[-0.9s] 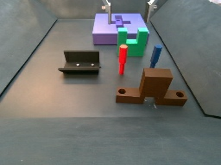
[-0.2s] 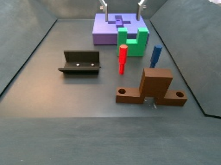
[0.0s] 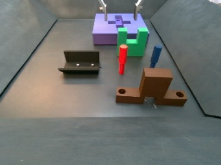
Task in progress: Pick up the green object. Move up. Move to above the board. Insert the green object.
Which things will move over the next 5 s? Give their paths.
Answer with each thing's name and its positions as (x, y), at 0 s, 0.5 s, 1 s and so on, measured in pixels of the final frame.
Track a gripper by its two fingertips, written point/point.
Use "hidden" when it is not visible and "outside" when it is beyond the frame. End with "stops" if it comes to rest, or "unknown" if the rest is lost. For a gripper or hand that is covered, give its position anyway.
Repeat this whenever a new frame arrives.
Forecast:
green U-shaped block: (132, 42) (132, 42) (132, 42) (132, 42) (132, 42) (132, 42) (131, 41) (131, 38) (131, 30) (132, 22) hidden
gripper: (106, 19)/(133, 19) (106, 24)/(131, 24) (107, 31)/(131, 30) (108, 36)/(131, 35) (108, 36)/(131, 35) (115, 38)/(125, 37) (115, 38)/(125, 38) (115, 36)/(125, 36) (114, 38)/(124, 38) (114, 18)/(126, 17) outside

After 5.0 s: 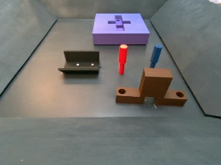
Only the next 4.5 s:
green U-shaped block: hidden hidden hidden hidden (115, 4) (117, 8) (119, 10) (121, 12) (121, 16) (120, 20)
gripper: outside outside outside outside outside (102, 2)/(111, 2) (106, 5)/(114, 5) (108, 6)/(116, 6) (106, 11)/(114, 11) (107, 17)/(115, 17)

